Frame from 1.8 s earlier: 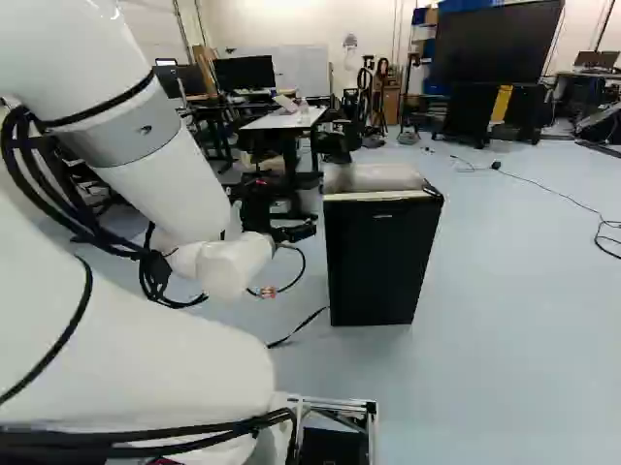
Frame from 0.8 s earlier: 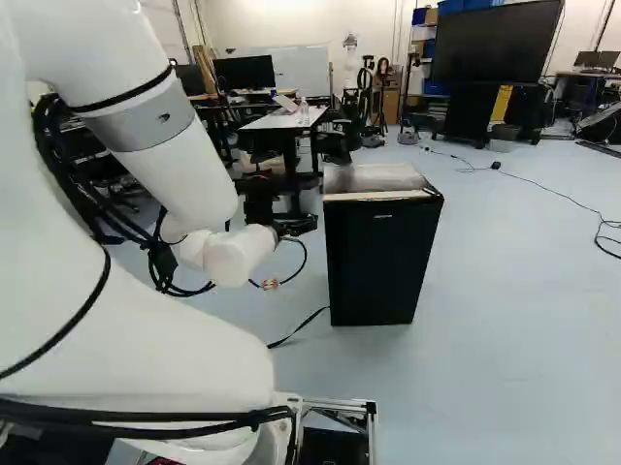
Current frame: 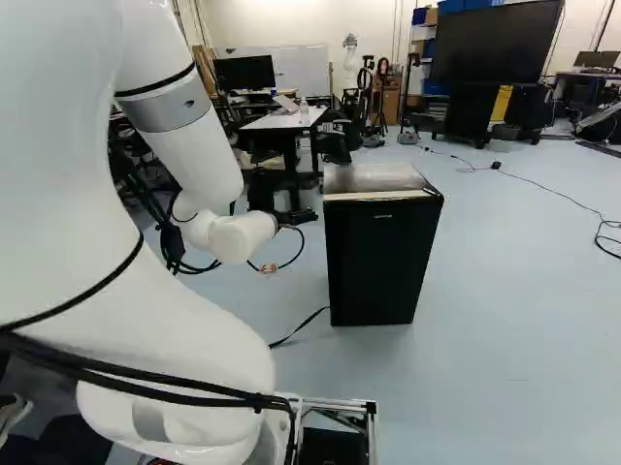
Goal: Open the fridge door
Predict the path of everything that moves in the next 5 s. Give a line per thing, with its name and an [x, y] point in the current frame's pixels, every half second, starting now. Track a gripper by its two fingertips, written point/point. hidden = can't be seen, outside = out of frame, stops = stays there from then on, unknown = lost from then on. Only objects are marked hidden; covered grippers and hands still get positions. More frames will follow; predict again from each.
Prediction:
robot's right gripper: [270, 210]/[310, 211] [270, 205]/[308, 209] [271, 203]/[307, 211] [272, 202]/[306, 215] [278, 199]/[308, 216] [290, 197]/[315, 218] [303, 198]/[321, 224] [313, 207]/[325, 235] [315, 212]/[324, 240] [313, 214]/[327, 237] [312, 215]/[328, 236]

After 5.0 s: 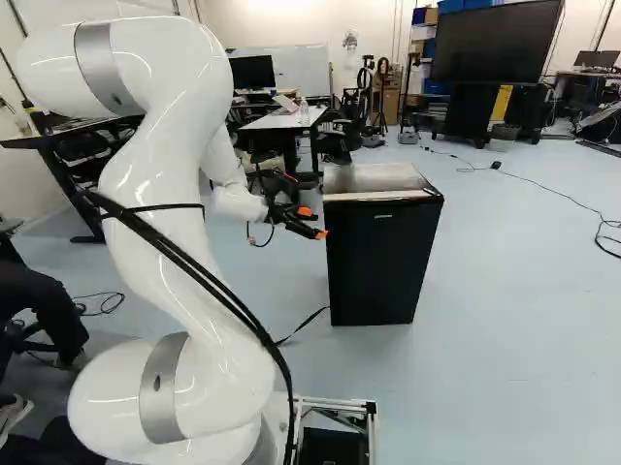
black mini fridge door: [378, 260] [378, 260] [378, 260] [378, 260] [378, 260] [380, 262] [382, 265] [387, 273] [395, 282] [401, 287] [404, 290]
robot's right gripper: [312, 215]/[328, 236] [313, 213]/[328, 233] [314, 212]/[330, 233] [318, 212]/[333, 232] [322, 212]/[337, 233] [326, 212]/[340, 233] [334, 219]/[346, 242] [347, 239]/[351, 268] [358, 266]/[347, 300] [362, 290]/[339, 326] [369, 291]/[344, 328]

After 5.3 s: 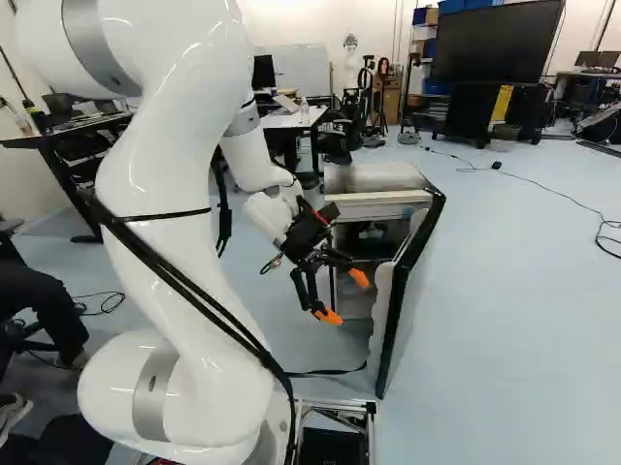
black mini fridge door: [404, 290] [404, 290] [404, 290] [404, 290] [404, 290] [405, 291] [406, 291] [414, 293] [428, 296] [440, 298] [448, 299]
robot's right gripper: [367, 289]/[342, 326] [352, 272]/[332, 309] [358, 254]/[337, 288] [370, 247]/[348, 279] [369, 251]/[348, 281] [384, 247]/[360, 276] [404, 247]/[377, 275] [422, 251]/[391, 277] [442, 253]/[406, 278] [463, 255]/[424, 279] [463, 260]/[425, 285]

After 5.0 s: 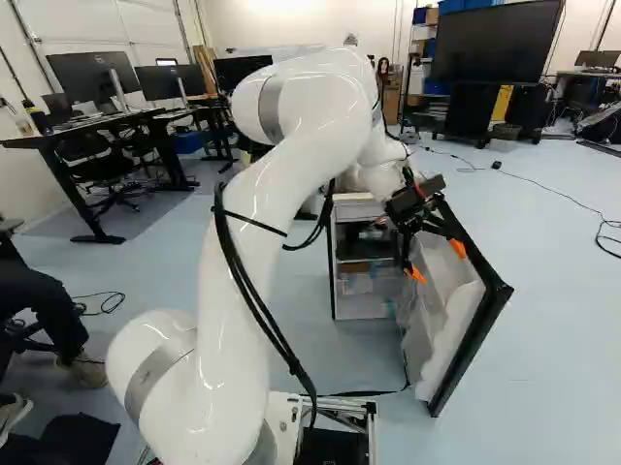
robot's right gripper: [463, 260]/[425, 285] [451, 253]/[421, 283] [435, 244]/[415, 277] [418, 236]/[408, 269] [400, 230]/[399, 262] [398, 228]/[399, 260] [396, 222]/[402, 253] [390, 212]/[403, 242] [377, 202]/[398, 228] [354, 194]/[384, 215] [326, 194]/[361, 209]

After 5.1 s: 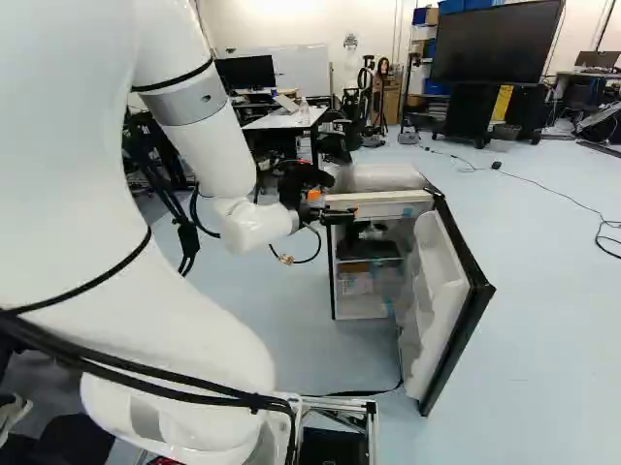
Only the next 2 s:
robot's right gripper: [320, 196]/[357, 209] [297, 203]/[337, 212] [280, 213]/[321, 217] [270, 219]/[313, 221] [267, 222]/[310, 223]

